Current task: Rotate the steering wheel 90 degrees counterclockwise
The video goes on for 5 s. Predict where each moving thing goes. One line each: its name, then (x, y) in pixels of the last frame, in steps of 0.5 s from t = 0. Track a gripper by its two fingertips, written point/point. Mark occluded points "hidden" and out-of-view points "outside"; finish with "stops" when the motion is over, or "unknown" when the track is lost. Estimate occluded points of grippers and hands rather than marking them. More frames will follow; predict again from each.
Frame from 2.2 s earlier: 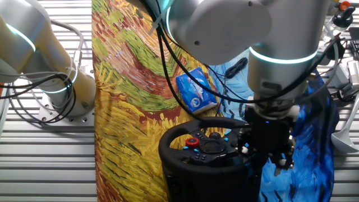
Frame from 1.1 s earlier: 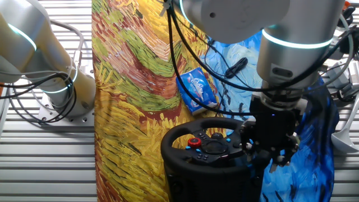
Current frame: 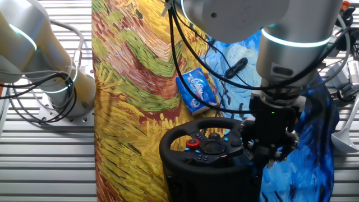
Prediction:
gripper: (256, 159)/(267, 163) (256, 158)/(267, 161) (256, 156)/(267, 159) (255, 154)/(266, 156) (255, 152)/(266, 154) (255, 150)/(266, 151) (255, 147)/(265, 148) (254, 145)/(264, 146) (253, 144)/(263, 144) (252, 141)/(261, 141) (251, 139)/(260, 138)

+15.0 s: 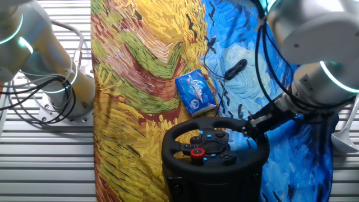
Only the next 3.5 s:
gripper: (246, 134)/(253, 132) (245, 132)/(252, 129) (245, 131)/(251, 128) (245, 131)/(251, 128) (245, 131)/(251, 128) (244, 132)/(253, 127) (243, 131)/(262, 122) (245, 124)/(272, 119)

